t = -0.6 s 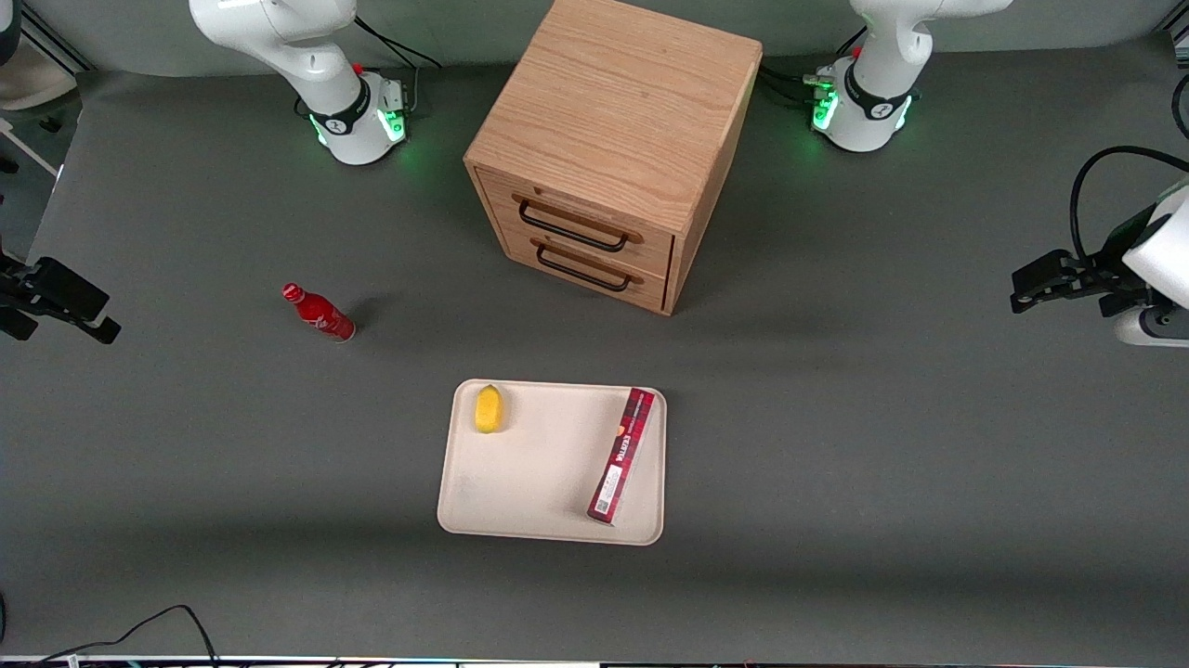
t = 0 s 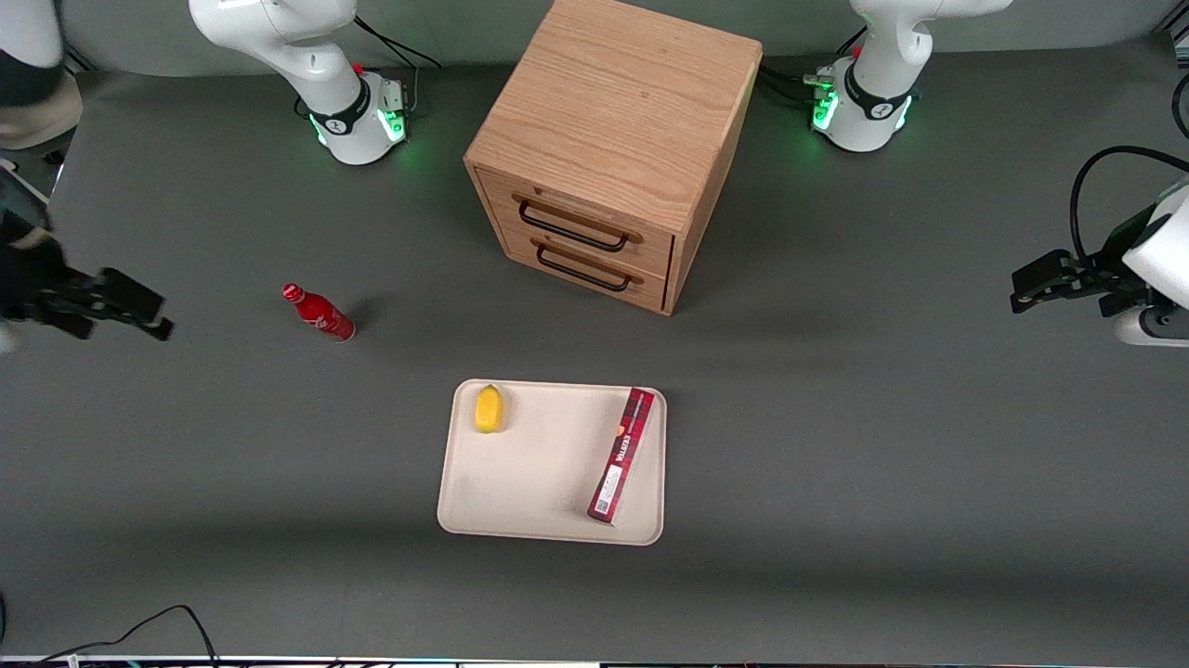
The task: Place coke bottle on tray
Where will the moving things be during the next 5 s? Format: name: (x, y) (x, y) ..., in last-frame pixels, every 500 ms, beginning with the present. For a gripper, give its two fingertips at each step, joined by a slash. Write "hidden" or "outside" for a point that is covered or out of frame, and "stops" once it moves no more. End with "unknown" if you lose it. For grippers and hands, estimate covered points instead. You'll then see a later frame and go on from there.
red coke bottle: (321, 314) (321, 314) (321, 314) (321, 314) (321, 314) (322, 314) (333, 328) (394, 418) (463, 464) stops
gripper: (92, 333)/(164, 335) (240, 348)/(300, 347) (256, 322)/(311, 316) (246, 319)/(293, 313) (266, 312)/(308, 307) (290, 303)/(310, 300) (292, 314)/(309, 311) (362, 411)/(383, 410) (433, 456)/(453, 456) (437, 465)/(456, 465) (431, 466)/(466, 466)

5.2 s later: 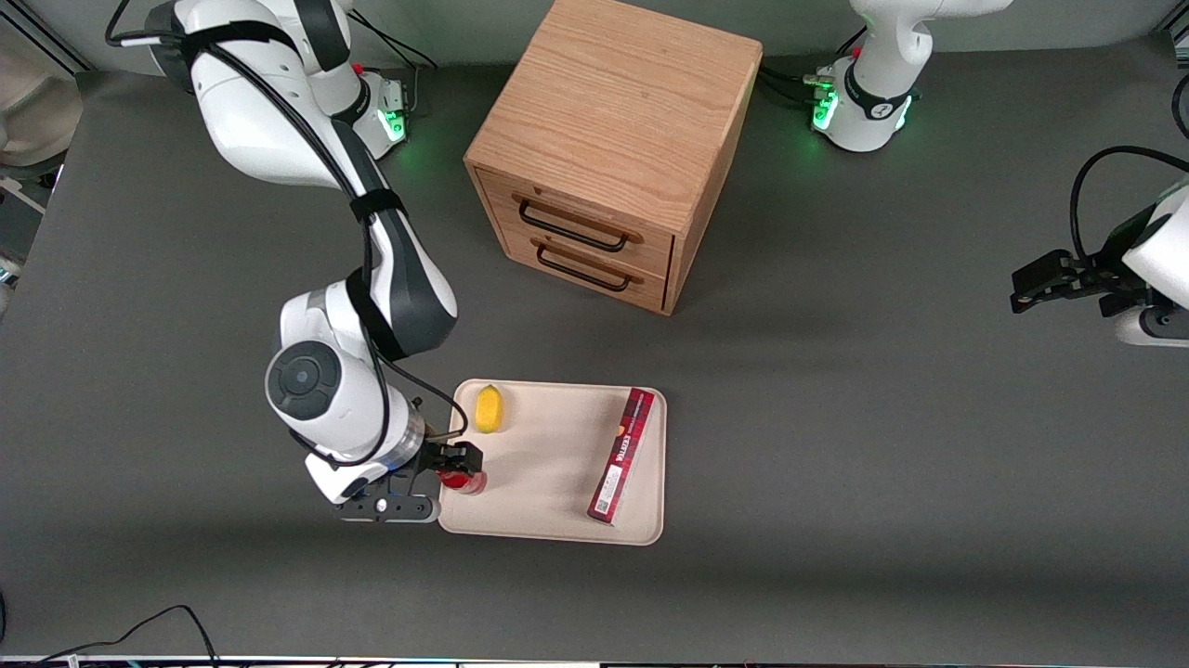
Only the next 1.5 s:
gripper: (416, 470)/(469, 471) (269, 415)/(342, 414) (54, 297)/(132, 294) unknown

